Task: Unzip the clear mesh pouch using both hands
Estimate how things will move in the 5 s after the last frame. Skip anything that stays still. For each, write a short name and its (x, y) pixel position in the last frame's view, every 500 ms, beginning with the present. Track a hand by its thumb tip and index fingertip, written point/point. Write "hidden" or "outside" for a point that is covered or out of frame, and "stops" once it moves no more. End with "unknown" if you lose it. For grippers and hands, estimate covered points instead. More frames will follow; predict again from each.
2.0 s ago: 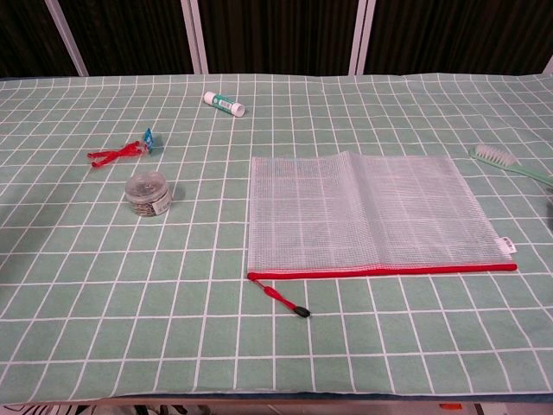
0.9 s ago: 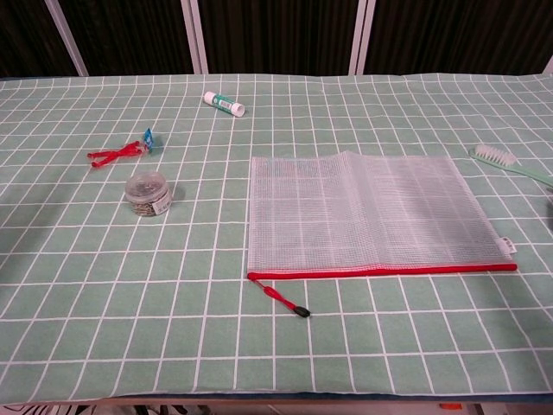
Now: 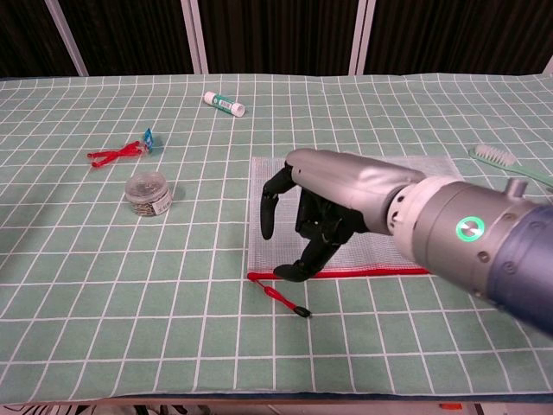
clear mesh pouch with red zipper: (368, 216) (368, 216) (368, 216) (368, 216) (368, 216) (368, 216) (369, 216) (371, 207) (384, 192) stops
left robot hand: outside outside outside outside outside outside outside outside outside (156, 99)/(195, 48) (238, 132)/(264, 93)
right robot hand: (276, 271)/(267, 236) (264, 290)/(261, 263) (266, 302)/(267, 280) (270, 303)/(273, 282) (278, 303)/(282, 289) (283, 301)/(286, 292) (283, 290)/(285, 280) (274, 201)/(276, 191) (256, 124)/(260, 114) (255, 103)/(258, 93) (260, 96)/(264, 86)

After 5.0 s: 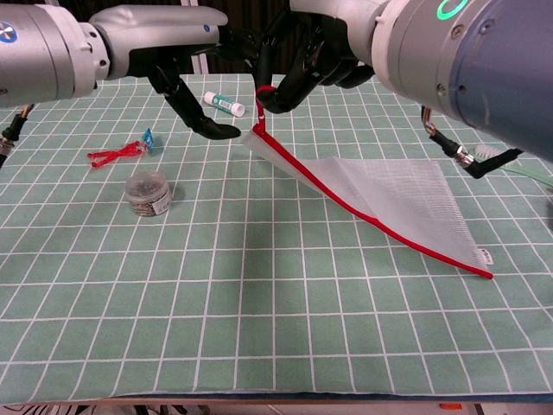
clear mesh pouch with red zipper: (382, 192) (385, 192) (385, 192) (383, 188) (373, 171) (355, 138) (328, 101) (306, 78) (293, 73) (302, 136) (322, 226)
left robot hand: (238, 132)/(264, 93) (264, 136)/(278, 119) (265, 132)/(275, 116) (268, 118)/(273, 104) (281, 75)/(285, 61) (294, 24)/(299, 15) outside outside outside outside (119, 48)/(151, 0)
right robot hand: (260, 96)/(264, 86) (269, 94)/(274, 85) (272, 95)/(277, 86) (285, 96)/(289, 86) (309, 104)/(312, 92) (337, 108)/(338, 95) (378, 108)/(380, 96) (449, 93)/(452, 82) (504, 77)/(506, 67) (522, 86)/(526, 68) (526, 107)/(534, 77)

